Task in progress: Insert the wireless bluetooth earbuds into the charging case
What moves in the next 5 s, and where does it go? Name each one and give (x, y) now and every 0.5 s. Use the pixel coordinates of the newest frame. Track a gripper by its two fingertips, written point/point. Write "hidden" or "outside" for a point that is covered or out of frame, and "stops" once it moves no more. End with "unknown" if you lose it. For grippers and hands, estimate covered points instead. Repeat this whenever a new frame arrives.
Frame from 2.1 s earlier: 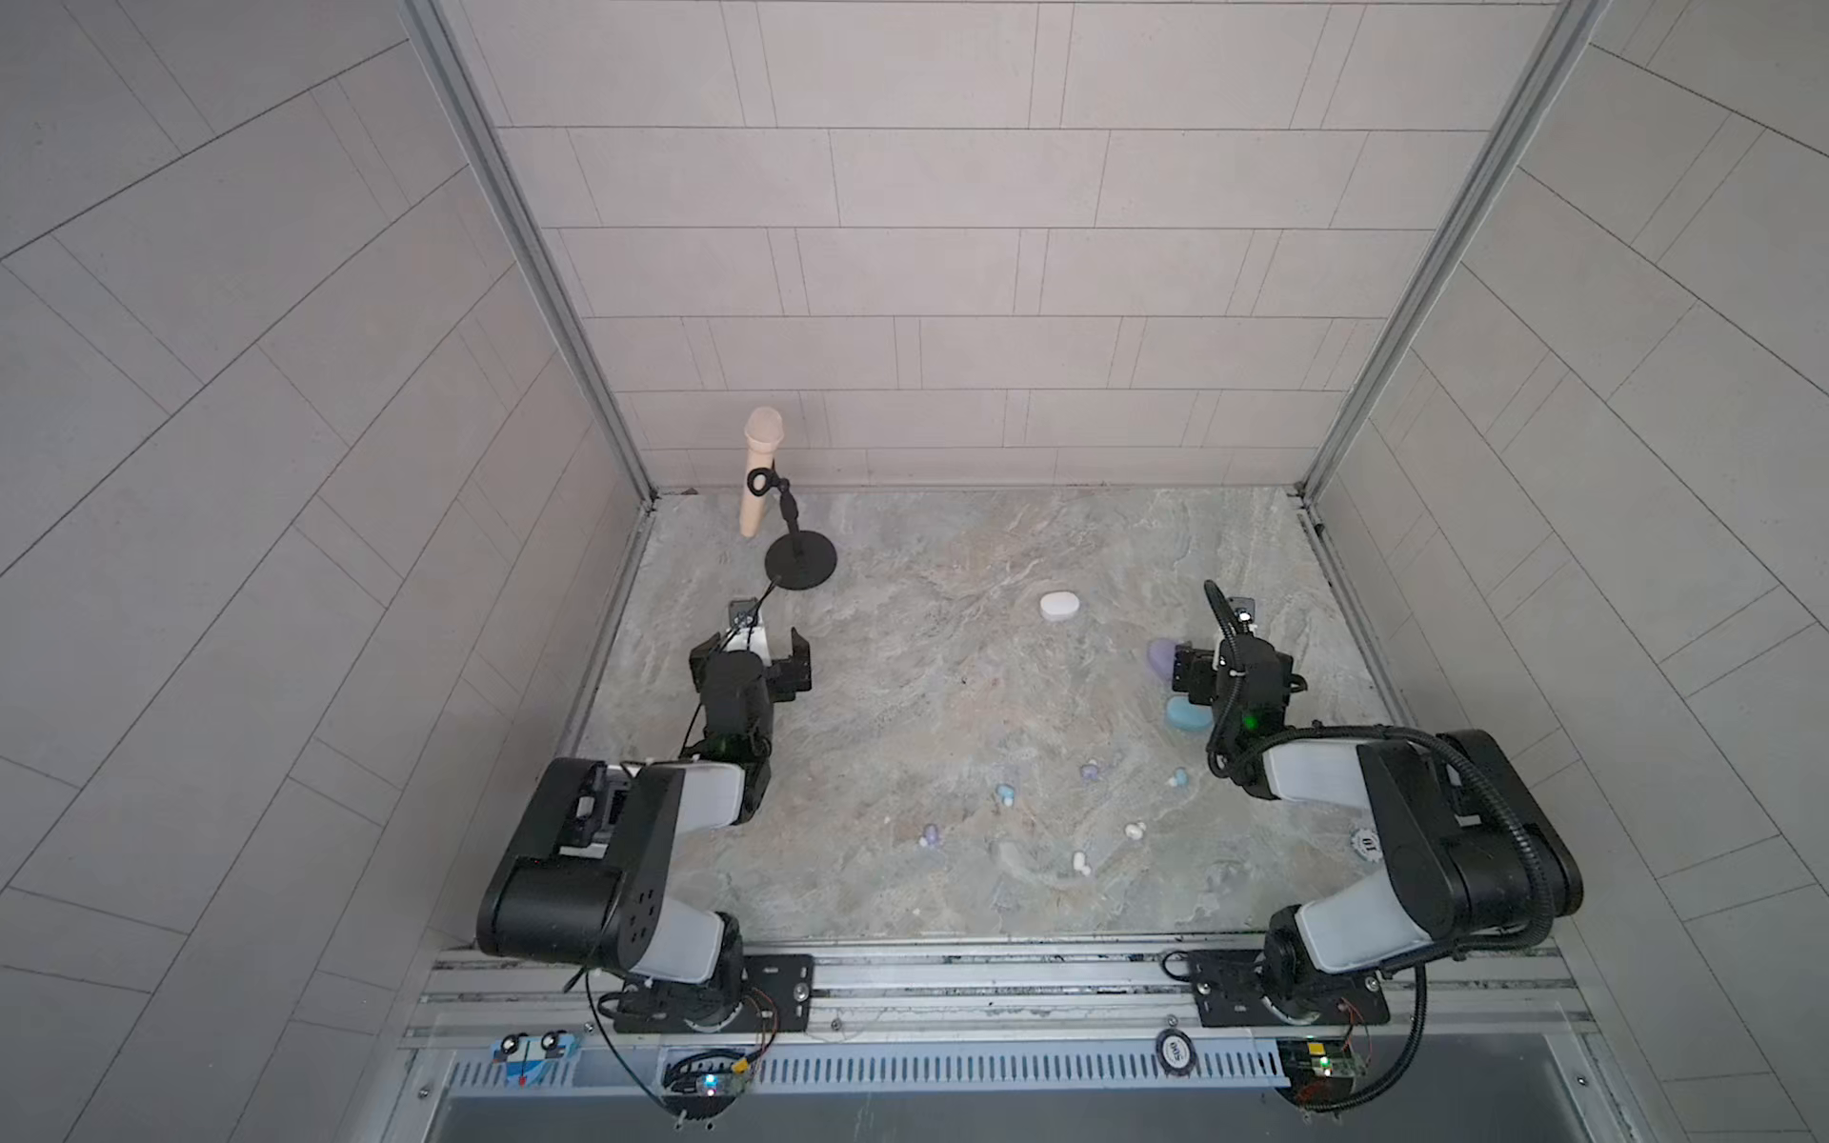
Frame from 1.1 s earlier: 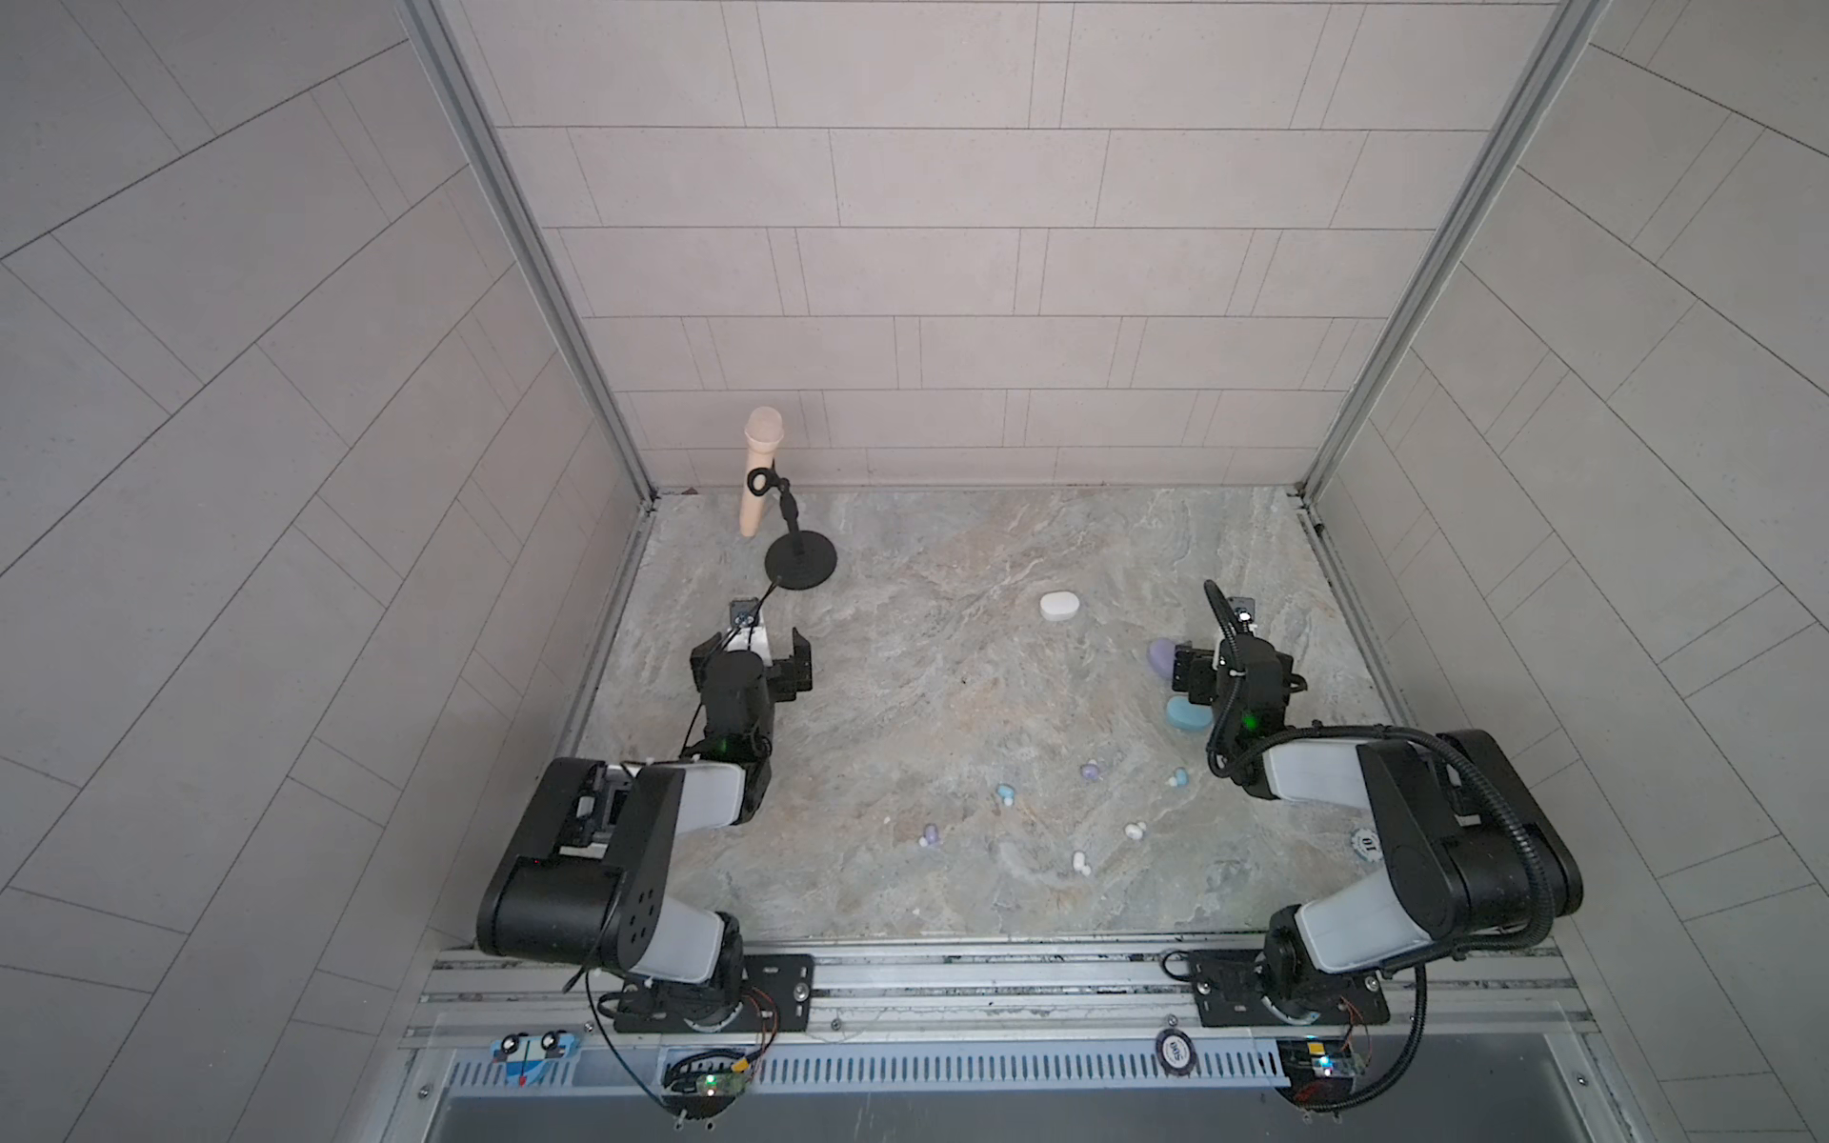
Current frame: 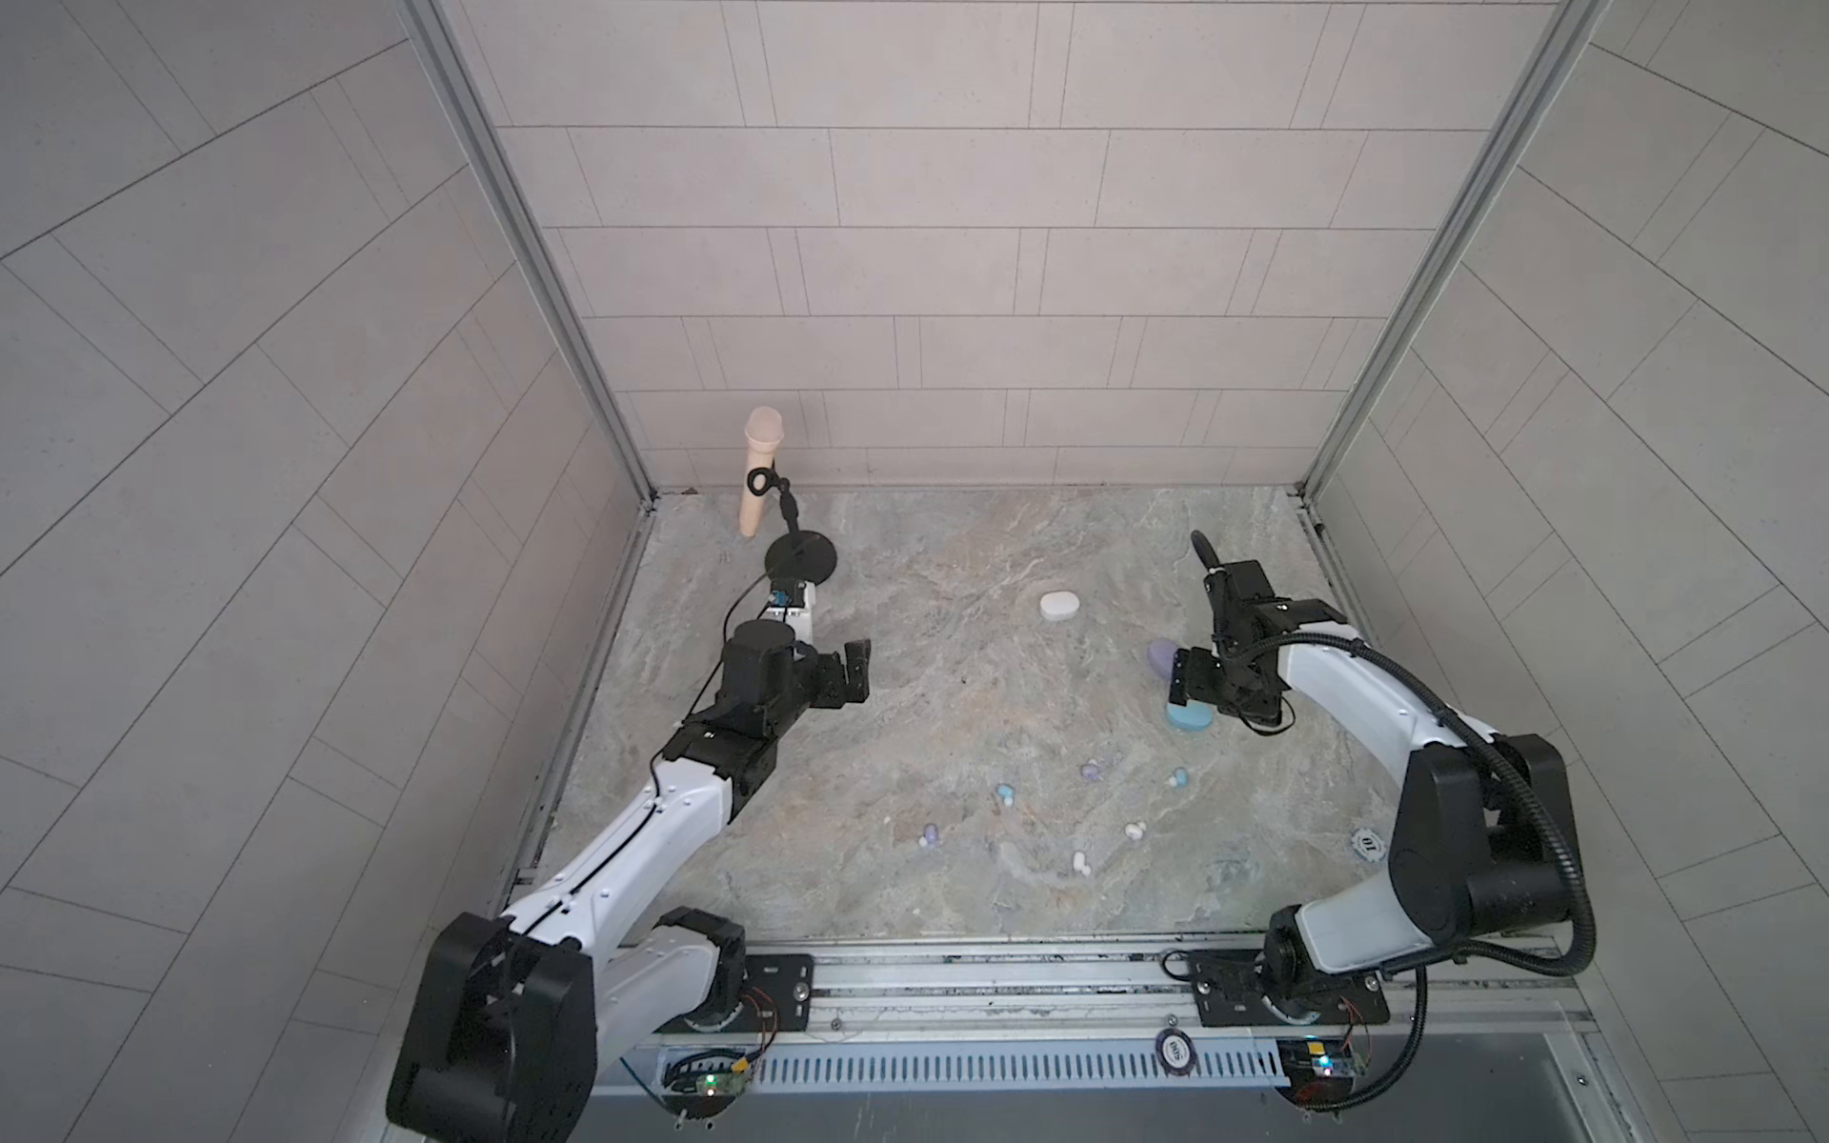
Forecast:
blue charging case: (1186, 712) (1186, 712) (1186, 712) (1186, 712) (1186, 712) (1162, 709) (1122, 705) (1089, 703) (1066, 703) stops
left gripper: (814, 640)/(866, 640) (828, 641)/(880, 644) (832, 643)/(883, 646) (832, 643)/(883, 646) (835, 645)/(886, 647) (902, 663)/(947, 680) (1009, 692)/(1044, 733) (1061, 703)/(1089, 748) (1075, 703)/(1097, 739) stops
right gripper: (1172, 700)/(1229, 700) (1162, 706)/(1216, 714) (1161, 703)/(1213, 714) (1162, 704)/(1212, 716) (1164, 707)/(1210, 717) (1141, 704)/(1176, 715) (1100, 697)/(1122, 710) (1075, 692)/(1091, 709) (1063, 689)/(1077, 709) stops

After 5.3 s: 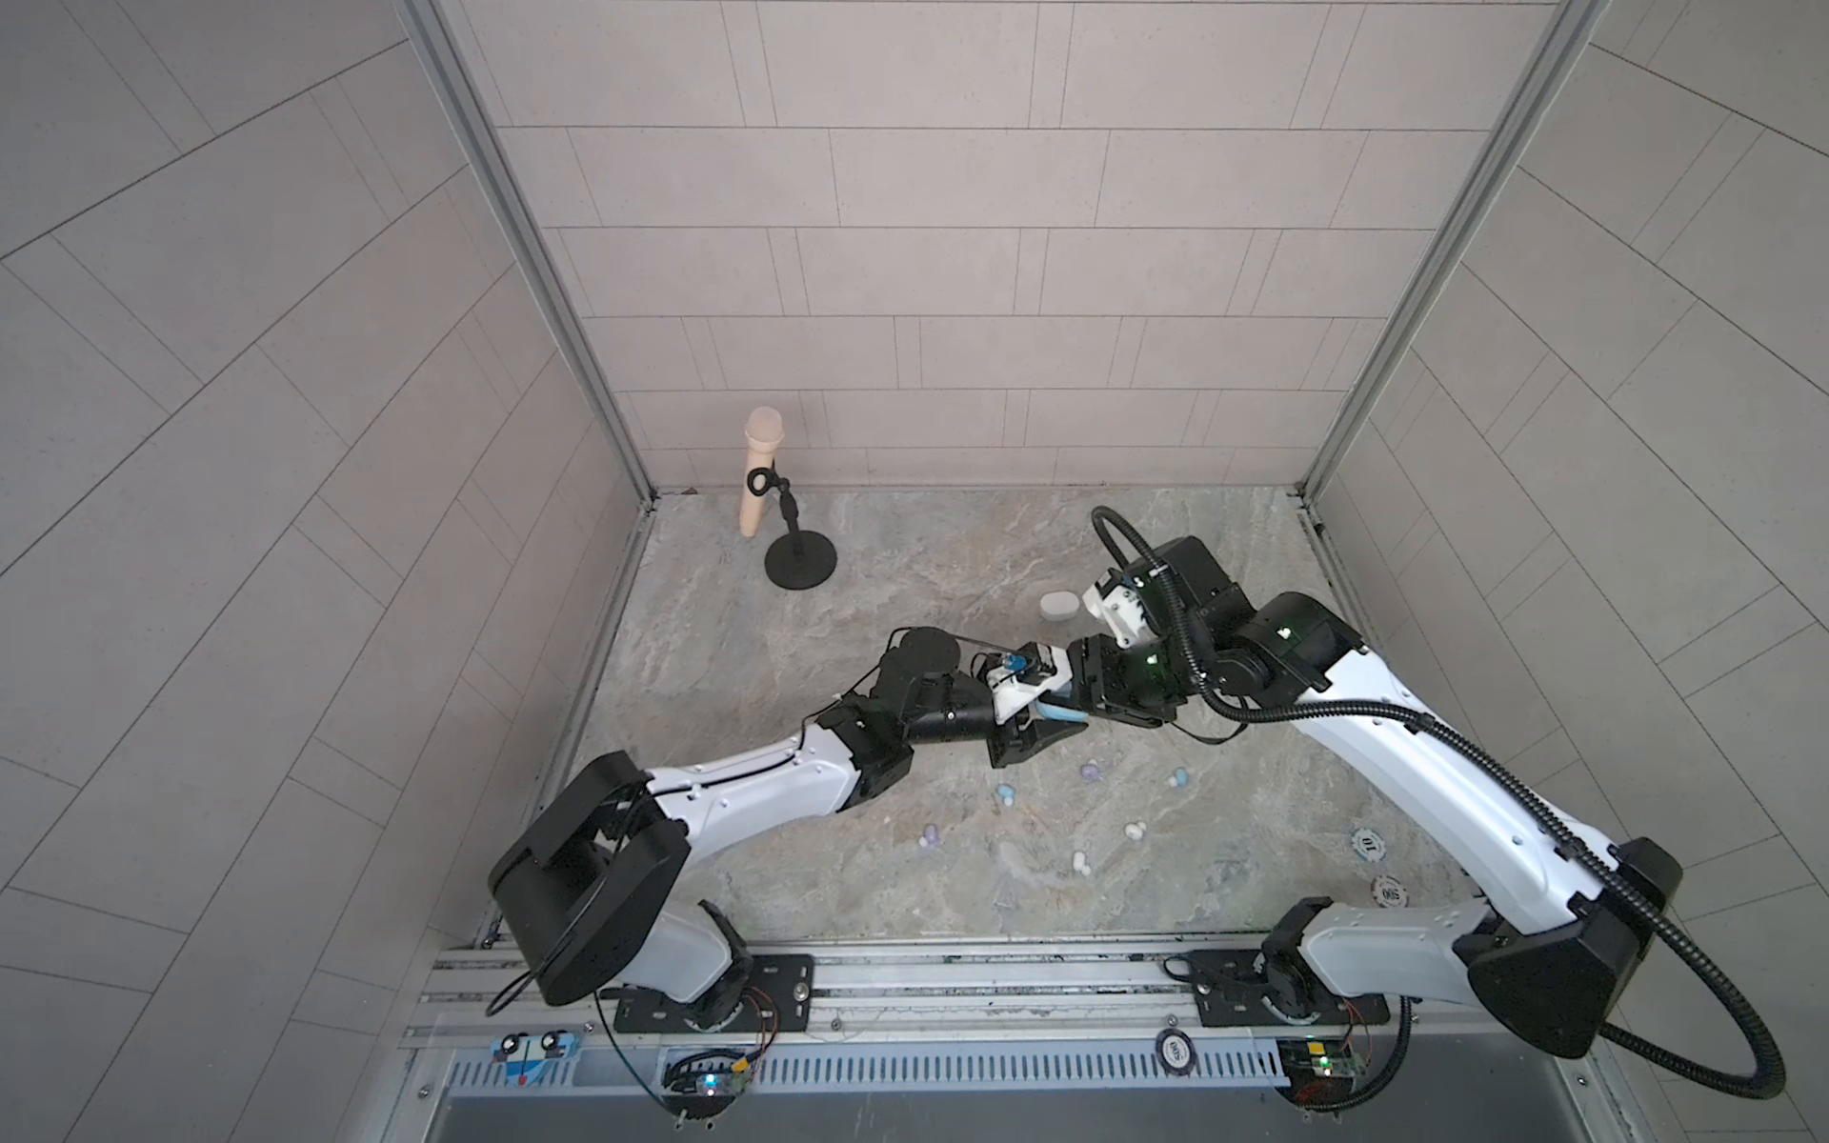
blue charging case: (1063, 703) (1062, 702) (1061, 701) (1060, 700) (1049, 710) (1046, 725) (1043, 740) (1040, 734) (1040, 732) (1009, 707) (1011, 701)
left gripper: (1080, 709)/(1089, 723) (1080, 709)/(1089, 723) (1080, 709)/(1089, 723) (1080, 709)/(1089, 723) (1069, 724)/(1077, 739) (1067, 744)/(1076, 760) (1066, 763)/(1075, 780) (1063, 757)/(1069, 772) (1061, 758)/(1069, 775) (1035, 736)/(1043, 747) (1036, 730)/(1044, 741)
right gripper: (1060, 689)/(1075, 709) (1060, 682)/(1078, 710) (1060, 675)/(1082, 711) (1060, 669)/(1086, 712) (1085, 686)/(1125, 714) (1068, 726)/(1106, 750) (1052, 763)/(1089, 783) (1052, 746)/(1089, 775) (1063, 709)/(1097, 743) (1103, 680)/(1133, 712) (1116, 711)/(1155, 740)

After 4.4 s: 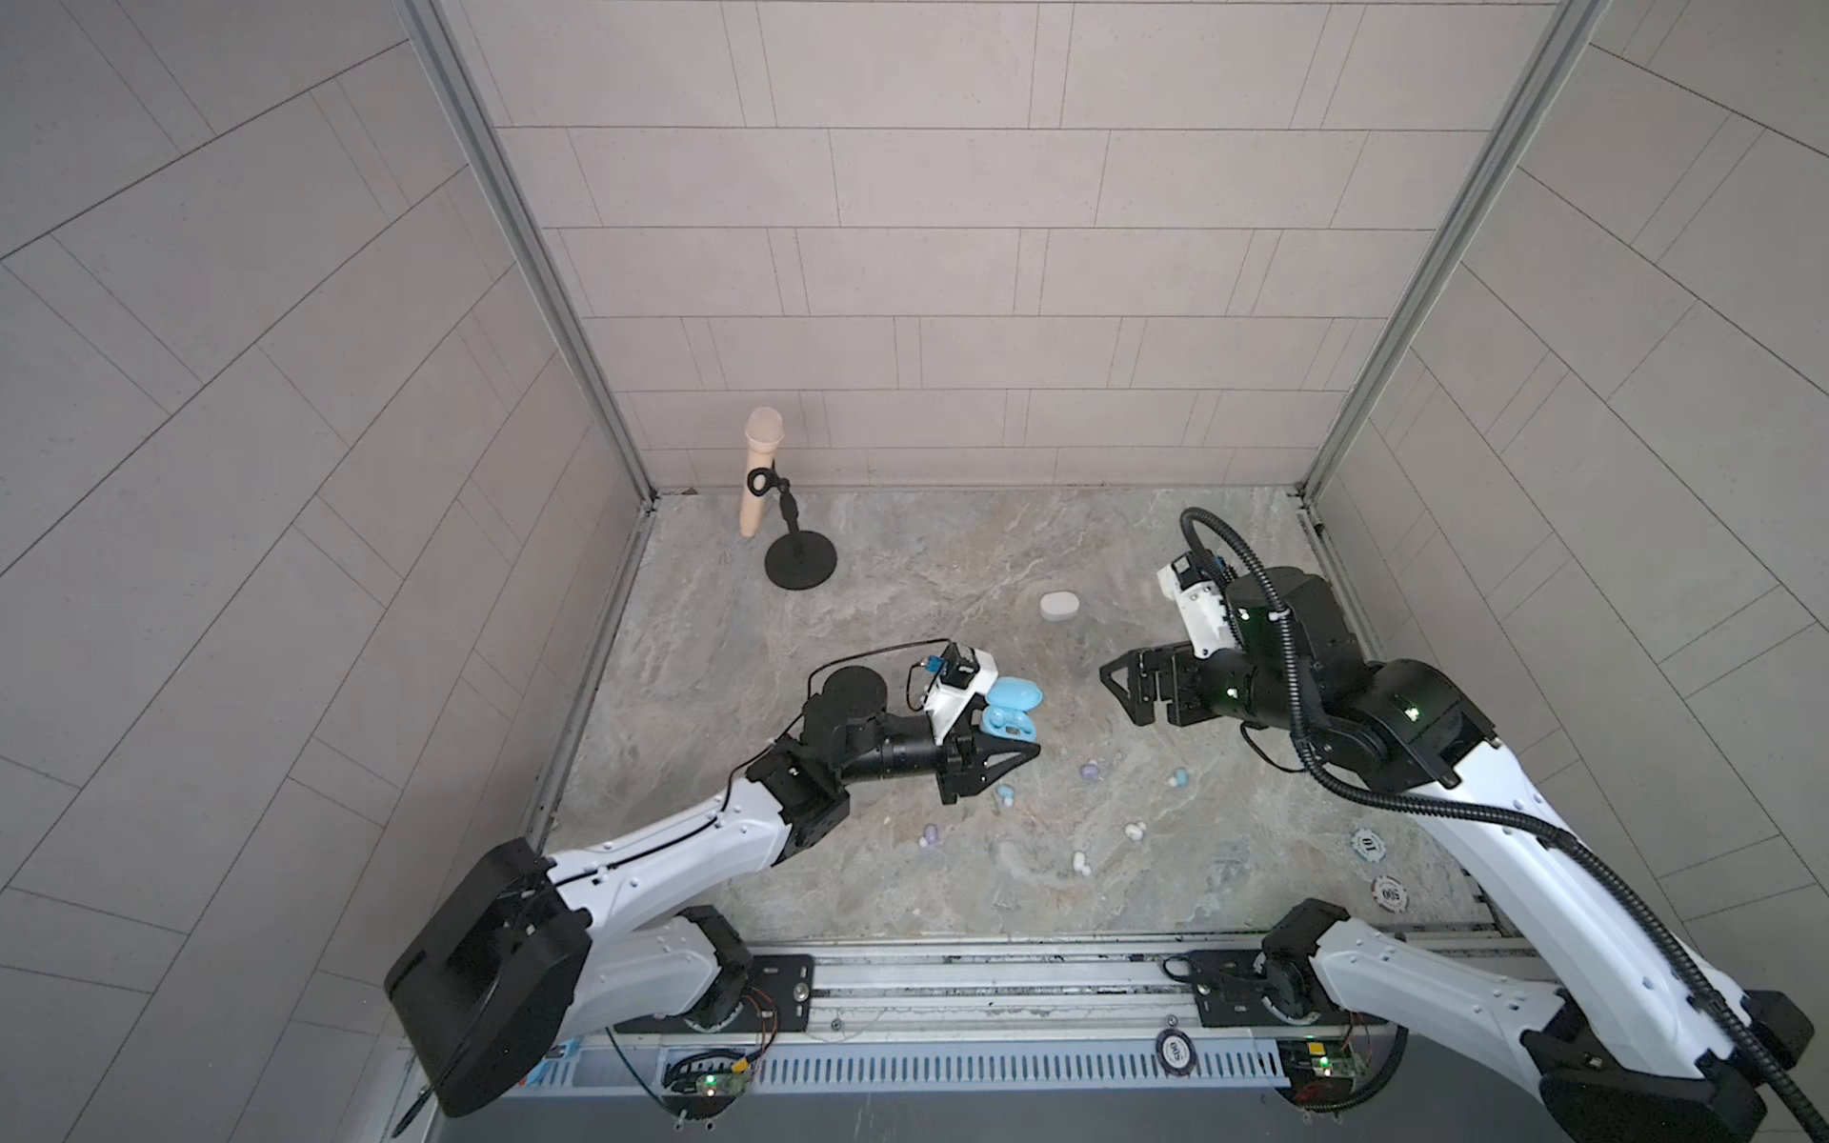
first blue earbud: (1178, 777) (1178, 777) (1178, 777) (1175, 776) (1165, 769) (1159, 764) (1156, 763) (1154, 761) (1154, 760) (1154, 760) (1120, 713)
right gripper: (1100, 674)/(1129, 706) (1114, 705)/(1150, 734) (1127, 736)/(1172, 763) (1137, 758)/(1188, 784) (1135, 749)/(1185, 775) (1135, 741)/(1180, 770) (1133, 739)/(1172, 769) (1136, 744)/(1167, 767) (1144, 750)/(1161, 764) (1146, 752)/(1160, 763) (1117, 707)/(1126, 715)

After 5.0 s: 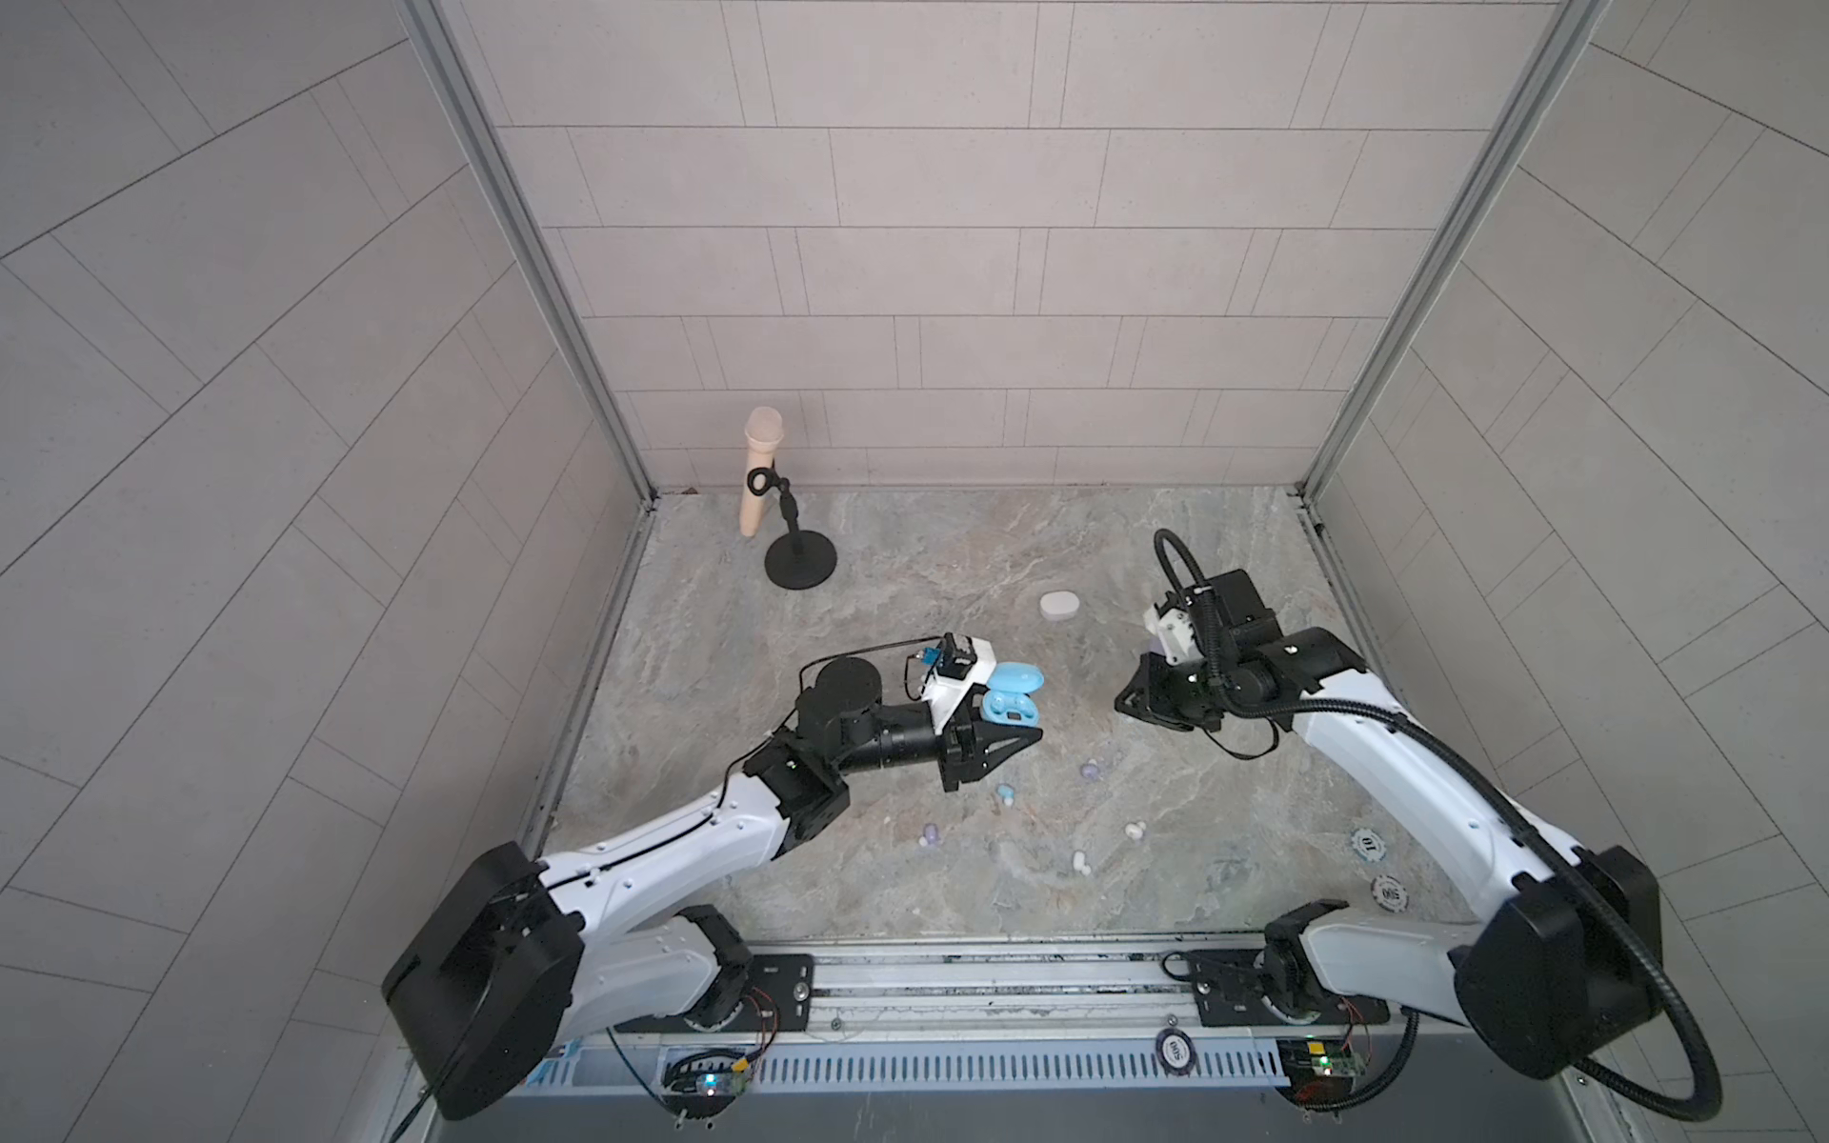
blue charging case: (1012, 692) (1043, 699) (1064, 698) (1065, 693) (1064, 690) (1062, 689) (1045, 688) (943, 628) (892, 601) stops
first blue earbud: (1117, 709) (1101, 709) (1086, 712) (1077, 713) (1068, 710) (1063, 709) (1048, 707) (954, 646) (906, 616) stops
left gripper: (1037, 720)/(1046, 732) (1067, 729)/(1074, 741) (1087, 731)/(1094, 740) (1088, 727)/(1096, 736) (1087, 724)/(1095, 735) (1085, 726)/(1094, 737) (1071, 721)/(1080, 733) (975, 652)/(982, 663) (926, 619)/(932, 629) stops
right gripper: (1115, 703)/(1123, 712) (1101, 703)/(1106, 712) (1087, 708)/(1090, 717) (1077, 710)/(1080, 718) (1068, 707)/(1071, 716) (1064, 705)/(1066, 714) (1073, 698)/(1068, 718) (1042, 755)/(1060, 777) (1001, 782)/(1021, 801) (976, 792)/(997, 803) (966, 798)/(991, 807)

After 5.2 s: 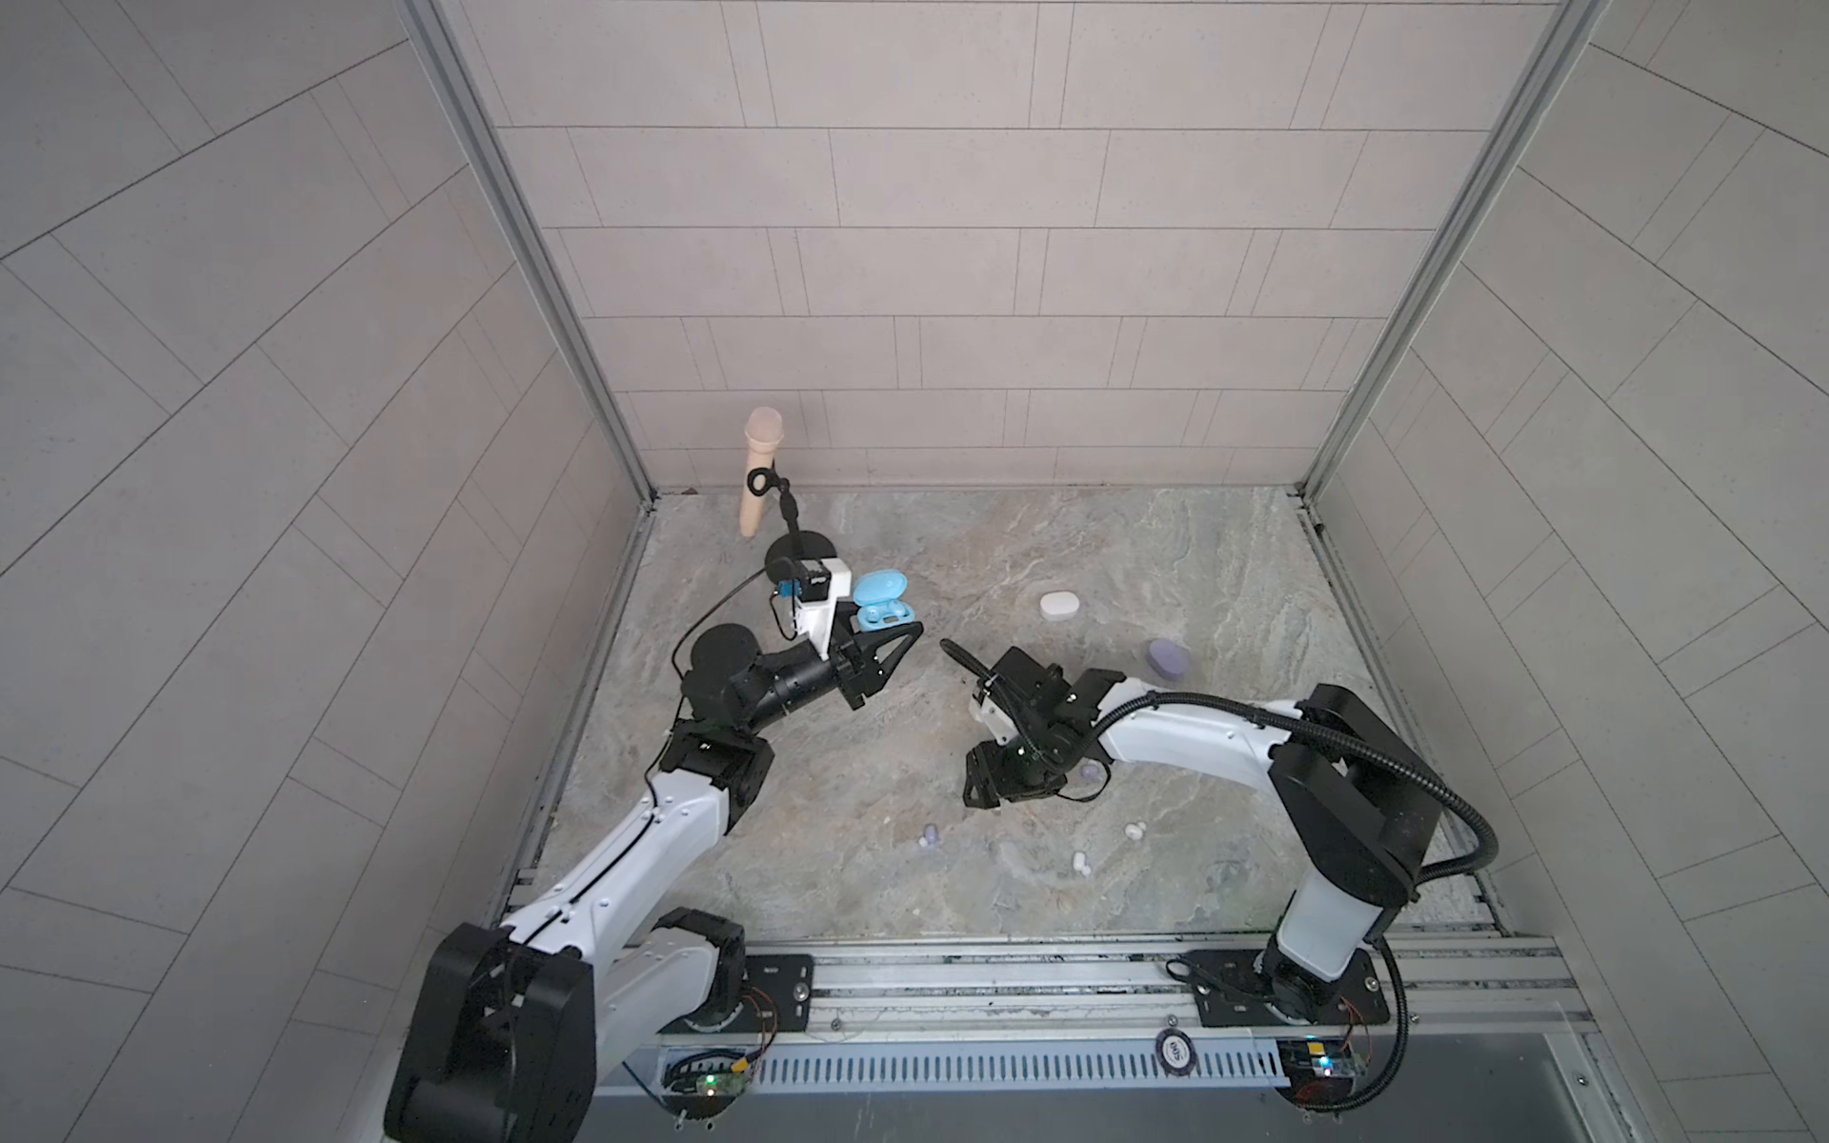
blue charging case: (883, 597) (883, 600) (883, 600) (883, 598) (883, 600) (883, 600) (860, 589) (860, 589) (860, 589) (863, 589) (917, 617)
first blue earbud: (897, 612) (897, 614) (897, 614) (897, 612) (897, 614) (897, 614) (874, 600) (874, 600) (874, 600) (877, 600) (932, 632)
left gripper: (917, 614)/(923, 623) (917, 614)/(923, 626) (917, 614)/(923, 626) (917, 614)/(923, 623) (917, 617)/(923, 625) (917, 617)/(923, 626) (895, 600)/(903, 611) (895, 600)/(903, 609) (895, 600)/(903, 609) (900, 603)/(909, 612) (952, 634)/(960, 646)
right gripper: (963, 800)/(989, 809) (960, 797)/(986, 806) (983, 794)/(1003, 803) (966, 802)/(991, 810) (958, 808)/(982, 814) (967, 809)/(983, 814) (960, 809)/(971, 815) (955, 815)/(966, 820) (957, 817)/(969, 820) (969, 809)/(977, 812) (1012, 697)/(1017, 706)

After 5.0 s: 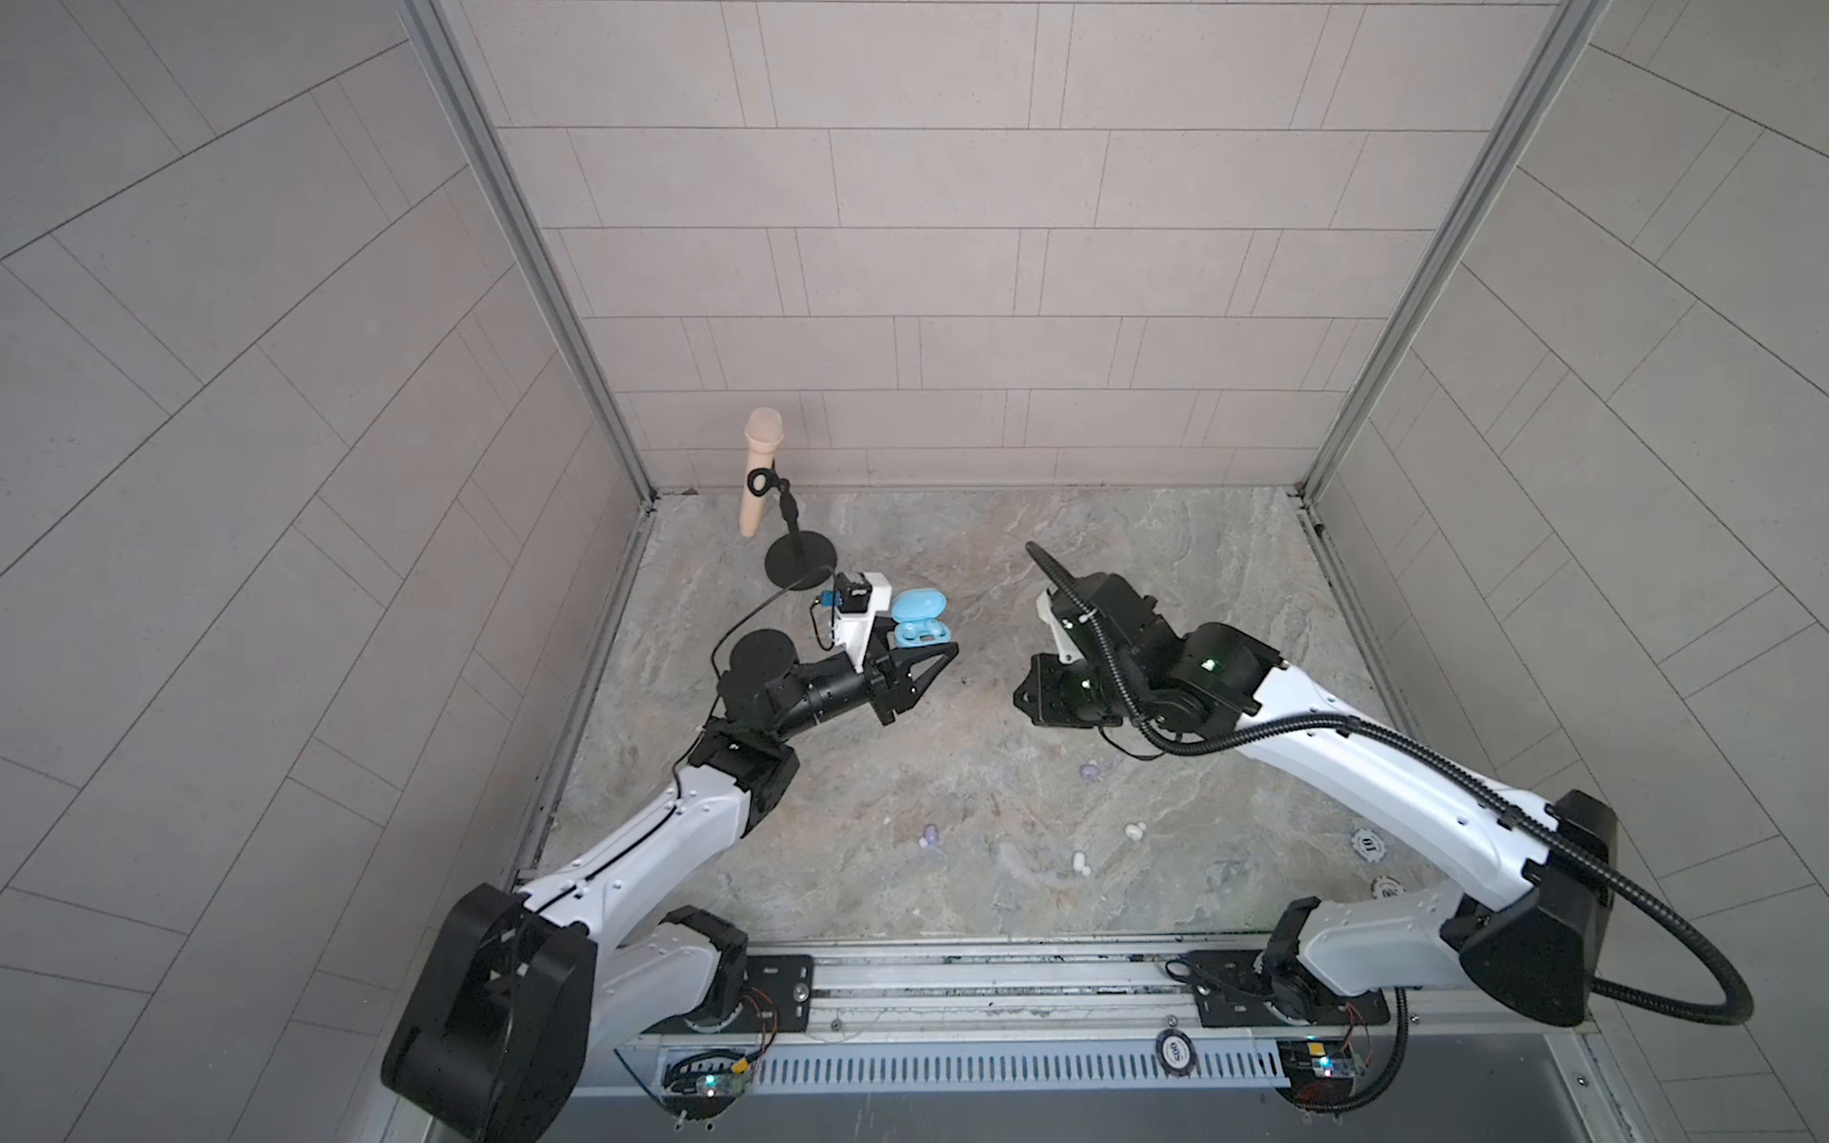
blue charging case: (917, 617) (969, 632) (992, 637) (994, 637) (993, 639) (992, 640) (989, 646) (986, 653) (983, 664) stops
first blue earbud: (932, 632) (980, 646) (1003, 654) hidden hidden hidden hidden (1000, 663) hidden hidden hidden
second blue earbud: hidden (1026, 634) (986, 629) (974, 646) (973, 650) (974, 656) (974, 660) (974, 663) hidden hidden hidden
left gripper: (952, 634)/(960, 646) (997, 652)/(1006, 663) (1023, 660)/(1032, 672) (1023, 660)/(1032, 672) (1021, 662)/(1030, 673) (1020, 663)/(1029, 674) (1019, 666)/(1026, 678) (1018, 671)/(1024, 682) (1017, 675)/(1023, 687) (1012, 677)/(1020, 692) (1009, 686)/(1015, 700)
right gripper: (1012, 697)/(1017, 706) (1026, 629)/(1029, 637) (983, 623)/(986, 632) (972, 640)/(974, 649) (966, 640)/(969, 649) (967, 640)/(974, 653) (975, 621)/(982, 634) (982, 597)/(988, 609) (986, 655)/(994, 666) (972, 657)/(980, 669) (960, 669)/(969, 680)

